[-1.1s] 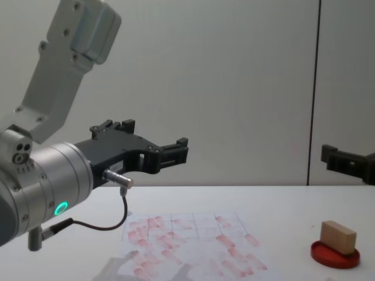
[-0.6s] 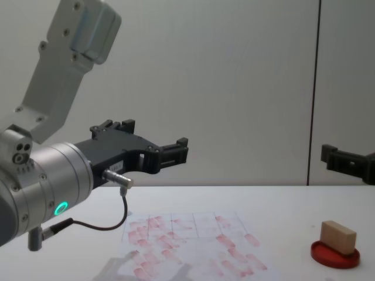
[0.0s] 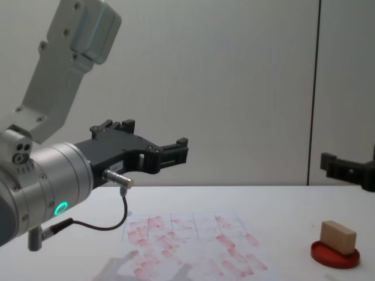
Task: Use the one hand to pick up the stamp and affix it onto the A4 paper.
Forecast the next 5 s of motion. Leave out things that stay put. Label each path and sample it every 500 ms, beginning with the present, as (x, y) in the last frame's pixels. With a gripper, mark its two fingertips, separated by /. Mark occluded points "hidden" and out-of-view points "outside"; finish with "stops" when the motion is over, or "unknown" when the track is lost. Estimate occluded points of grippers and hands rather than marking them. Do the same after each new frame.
wooden block stamp: (338, 238) (338, 238) (338, 238) (338, 238) (338, 238) (338, 235) (338, 231) (314, 210) (276, 212) (241, 225) (231, 251)
right gripper: (324, 161)/(374, 154) (319, 182)/(369, 175) (314, 200)/(361, 193) (312, 216)/(358, 208) (314, 225)/(351, 218) (319, 225)/(345, 221) (324, 222)/(340, 219) (302, 201)/(317, 197) (263, 202)/(278, 198) (228, 215)/(242, 209) (217, 241)/(231, 233)

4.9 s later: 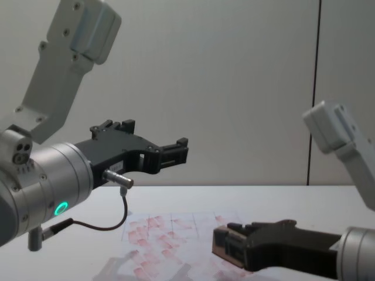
wooden block stamp: (231, 248) (230, 265) (230, 271) (230, 276) (231, 248) (265, 210) (311, 207) (319, 216) (328, 224) (335, 232) (334, 235)
right gripper: (217, 237)/(231, 230) (216, 255)/(229, 246) (216, 260)/(229, 252) (216, 266)/(229, 257) (218, 238)/(231, 231) (253, 200)/(267, 195) (299, 197)/(312, 193) (308, 206)/(321, 202) (316, 215)/(330, 212) (322, 222)/(338, 218) (315, 220)/(343, 213)

